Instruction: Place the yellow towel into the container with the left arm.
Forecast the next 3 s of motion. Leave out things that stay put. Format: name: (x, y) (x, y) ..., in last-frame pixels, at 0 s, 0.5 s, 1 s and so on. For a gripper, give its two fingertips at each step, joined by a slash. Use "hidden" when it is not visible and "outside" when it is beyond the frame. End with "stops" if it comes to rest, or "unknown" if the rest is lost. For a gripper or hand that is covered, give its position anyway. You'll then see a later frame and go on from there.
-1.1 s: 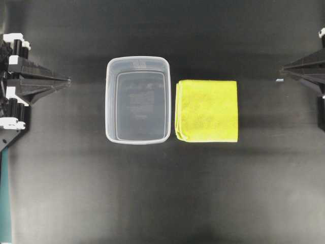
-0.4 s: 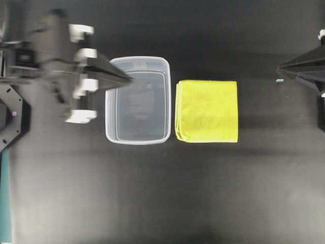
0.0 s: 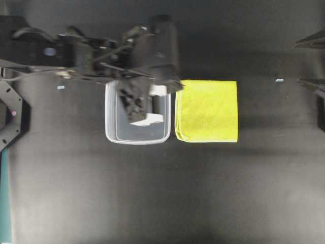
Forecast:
yellow towel: (207, 111) (207, 111) (207, 111) (206, 114) (207, 103) (171, 102) (139, 101)
robot's left gripper: (183, 81)/(183, 87) (215, 74)/(217, 110) (215, 92)/(213, 123) (211, 111)/(210, 117) (219, 91)/(218, 97) (158, 87)/(158, 93) (141, 89)/(141, 95)
robot's right gripper: (301, 85)/(297, 40) (314, 80)/(310, 36) outside/(324, 31) outside outside stops

